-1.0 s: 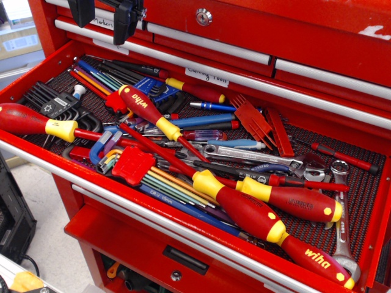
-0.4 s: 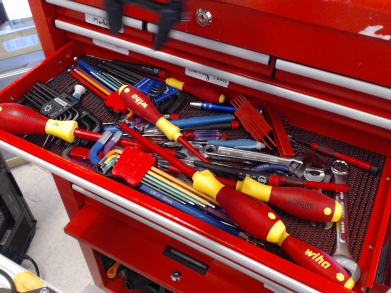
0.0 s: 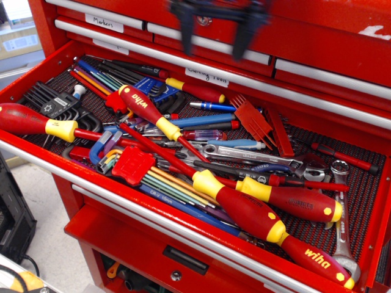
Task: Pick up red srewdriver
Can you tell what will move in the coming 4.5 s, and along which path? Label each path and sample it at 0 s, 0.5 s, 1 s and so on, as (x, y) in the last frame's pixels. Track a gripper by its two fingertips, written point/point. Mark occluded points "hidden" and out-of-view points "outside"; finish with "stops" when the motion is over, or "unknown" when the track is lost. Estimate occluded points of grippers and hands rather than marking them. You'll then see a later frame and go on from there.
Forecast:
red and yellow screwdriver: (279, 198) (279, 198) (279, 198) (279, 197) (279, 196) (278, 192) (257, 166) (256, 133) (285, 70) (266, 46)
black robot gripper: (188, 56)/(236, 60) (286, 126)/(306, 131) (302, 179)/(314, 173) (290, 218)/(305, 202) (287, 223)/(301, 204) (285, 220)/(298, 200) (260, 183)/(274, 167) (257, 141)/(271, 125) (287, 73)/(301, 57) (272, 49)/(286, 34)

